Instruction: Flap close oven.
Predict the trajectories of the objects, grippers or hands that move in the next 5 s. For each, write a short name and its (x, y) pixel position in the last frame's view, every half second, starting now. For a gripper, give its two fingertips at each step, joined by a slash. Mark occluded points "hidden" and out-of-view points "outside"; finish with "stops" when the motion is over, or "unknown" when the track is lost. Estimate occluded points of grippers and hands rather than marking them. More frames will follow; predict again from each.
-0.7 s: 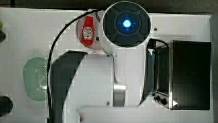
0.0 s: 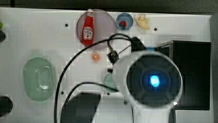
blue oven door with black handle: (144, 69) (144, 69) (144, 69) (144, 69) (144, 69) (144, 69) (144, 69) (146, 69) (151, 70) (160, 71) (161, 72)
gripper: (129, 79)/(115, 60) (129, 63)/(115, 53) (137, 62)/(123, 57) (139, 55)/(127, 54) (143, 54)/(133, 56) (139, 53)/(132, 54) (139, 53)/(136, 53) (141, 54)/(136, 54) (157, 48)/(152, 47) (170, 50)/(163, 48) (167, 50)/(153, 47)

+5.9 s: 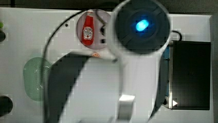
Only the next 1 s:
gripper: (128, 53)/(109, 36) (126, 68)/(109, 45) (135, 70)/(123, 49)

